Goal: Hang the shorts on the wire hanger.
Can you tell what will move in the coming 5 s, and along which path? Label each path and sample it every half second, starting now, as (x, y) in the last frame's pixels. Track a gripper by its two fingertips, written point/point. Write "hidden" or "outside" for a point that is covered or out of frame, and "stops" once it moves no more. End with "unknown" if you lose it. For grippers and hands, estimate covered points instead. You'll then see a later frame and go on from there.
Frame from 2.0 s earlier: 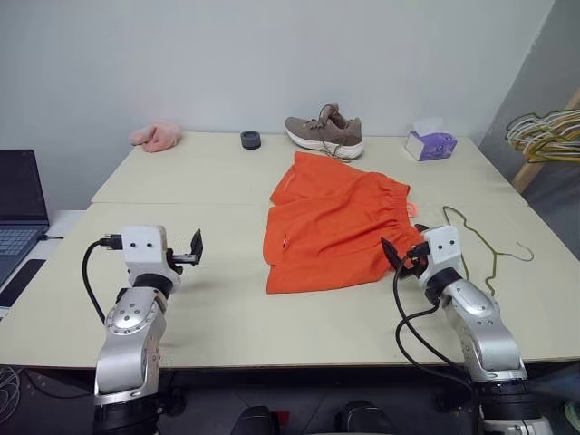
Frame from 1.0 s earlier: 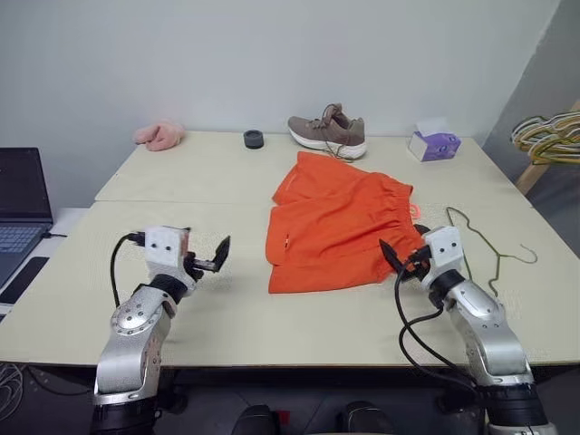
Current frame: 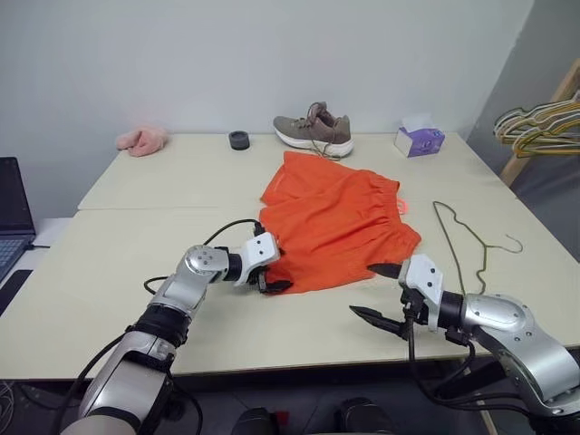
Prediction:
orange shorts: (331, 227) (320, 224) (310, 220) (302, 219) (292, 227) (299, 276) (305, 291) (306, 293) (306, 293) (292, 299) (292, 299)
green wire hanger: (469, 246) (460, 242) (452, 238) (449, 236) (449, 236) (453, 237) (454, 237) (454, 237) (452, 236) (435, 232) (436, 218)
left gripper: (283, 252)/(294, 284) (275, 253)/(280, 270) (261, 250)/(264, 258) (248, 254)/(249, 257) (229, 275)/(230, 278) (235, 347)/(236, 351) (243, 372)/(243, 392) (260, 346)/(263, 393) (281, 267)/(293, 307) (290, 265)/(301, 304) (278, 246)/(294, 280)
right gripper: (349, 306)/(366, 267) (354, 283)/(365, 248) (357, 259)/(359, 229) (361, 243)/(360, 224) (369, 245)/(368, 241) (398, 304)/(397, 300) (410, 331)/(399, 307) (416, 324)/(406, 278) (456, 249)/(485, 232) (449, 252)/(468, 237) (455, 232)/(468, 222)

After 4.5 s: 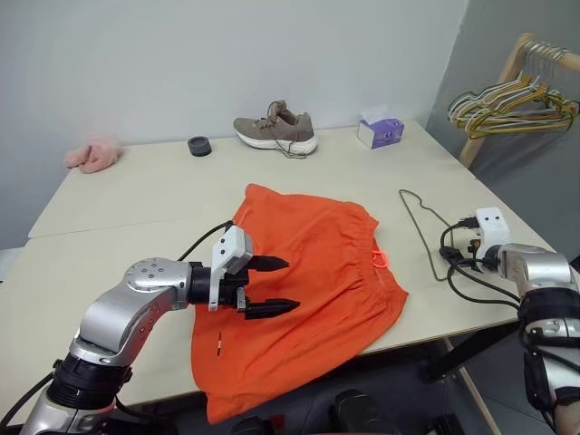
green wire hanger: (435, 232) (436, 218) (437, 205) (417, 184) (347, 197) (315, 216) (311, 220) (307, 226) (319, 249) (323, 256) (345, 256)
left gripper: (290, 265)/(301, 304) (278, 246)/(294, 280) (267, 228)/(287, 257) (252, 198)/(276, 219) (250, 211)/(269, 233) (261, 237)/(273, 259) (266, 255)/(272, 267) (268, 269)/(270, 274) (269, 274)/(270, 280) (272, 277)/(272, 282) (269, 267)/(273, 276)
right gripper: (449, 252)/(468, 237) (455, 232)/(468, 222) (462, 213)/(468, 206) (447, 189)/(449, 185) (382, 191)/(383, 187) (354, 208)/(357, 197) (355, 218)/(362, 192) (366, 227)/(383, 179) (371, 275)/(376, 239) (360, 282)/(361, 266) (375, 284)/(376, 279)

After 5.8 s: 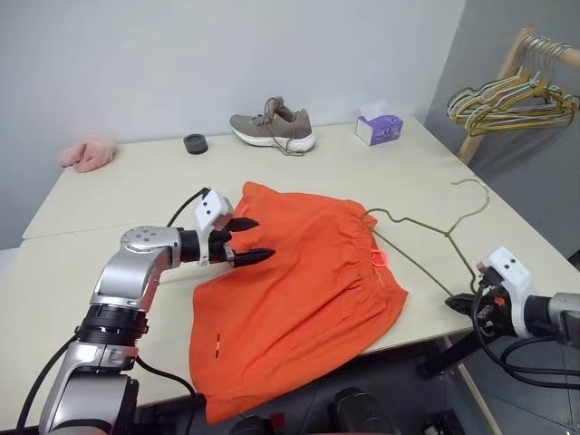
orange shorts: (290, 299) (285, 301) (286, 299) (284, 291) (280, 294) (276, 298) (273, 300) (272, 299) (269, 300) (274, 301) (278, 302)
green wire hanger: (434, 245) (427, 251) (406, 250) (383, 222) (348, 224) (326, 230) (315, 234) (311, 230) (304, 222) (298, 216) (287, 215)
left gripper: (260, 223)/(275, 251) (268, 229)/(280, 260) (255, 221)/(269, 252) (248, 216)/(265, 245) (248, 192)/(262, 225) (262, 204)/(269, 241) (273, 232)/(275, 257) (270, 252)/(272, 256) (264, 253)/(266, 256) (260, 252)/(262, 256) (246, 258)/(248, 262)
right gripper: (445, 303)/(447, 299) (437, 309)/(439, 306) (413, 298)/(415, 296) (389, 267)/(391, 264) (376, 253)/(378, 250) (363, 250)/(365, 246) (356, 249)/(357, 244) (370, 266)/(374, 250) (366, 293)/(381, 266) (367, 272)/(374, 260) (375, 256)/(376, 254)

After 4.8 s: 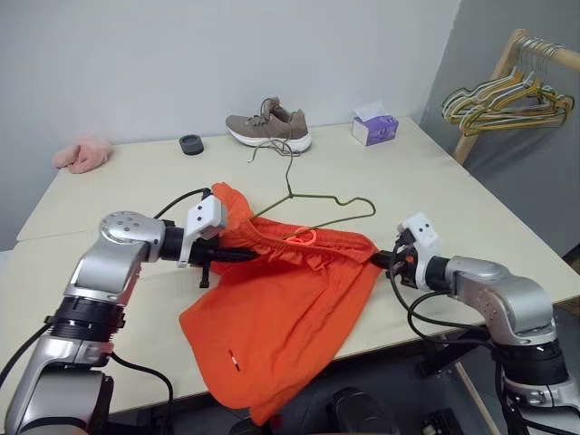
orange shorts: (276, 302) (278, 306) (277, 308) (277, 307) (281, 302) (286, 298) (287, 299) (290, 300) (295, 301) (302, 305) (308, 310)
green wire hanger: (295, 212) (284, 220) (281, 218) (281, 214) (278, 209) (273, 210) (268, 225) (275, 234) (294, 241) (303, 254) (313, 267)
left gripper: (257, 252)/(259, 256) (241, 263)/(243, 267) (240, 261)/(241, 264) (242, 256)/(243, 260) (240, 256)/(242, 260) (233, 261)/(235, 264) (221, 268)/(223, 271) (228, 269)/(230, 272) (250, 270)/(252, 274) (258, 279)/(259, 282) (265, 287)/(266, 291)
right gripper: (368, 260)/(370, 256) (379, 257)/(380, 254) (365, 264)/(379, 249) (343, 268)/(364, 248) (343, 259)/(356, 246) (355, 249)/(357, 243) (358, 250)/(360, 245) (358, 251)/(360, 247) (356, 252)/(357, 248) (366, 272)/(369, 252) (375, 291)/(382, 256)

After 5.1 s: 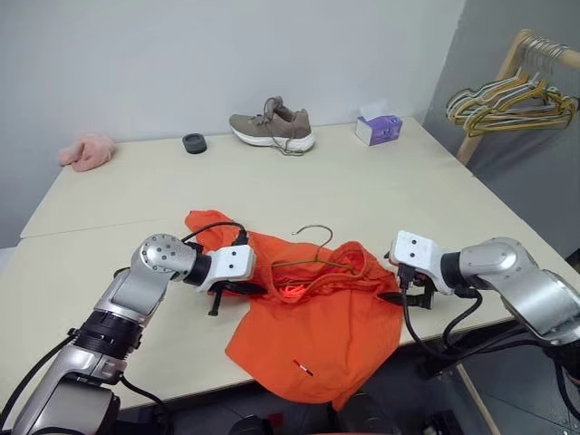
orange shorts: (309, 311) (311, 310) (313, 309) (360, 302) (417, 297) (498, 272) (559, 250) (563, 264) (560, 269) (558, 284) (557, 293)
green wire hanger: (314, 269) (316, 265) (317, 260) (395, 254) (485, 253) (549, 248) hidden hidden hidden hidden hidden
left gripper: (266, 289)/(267, 293) (263, 272)/(269, 284) (258, 251)/(271, 273) (295, 225)/(305, 257) (335, 207)/(346, 246) (365, 187)/(382, 230) (378, 180)/(399, 224) (383, 184)/(405, 230) (385, 189)/(407, 236) stops
right gripper: (377, 295)/(384, 256) (365, 286)/(370, 263) (361, 273)/(362, 268) (423, 284)/(424, 280) (494, 301)/(495, 296) (540, 305)/(541, 301) outside outside outside outside outside

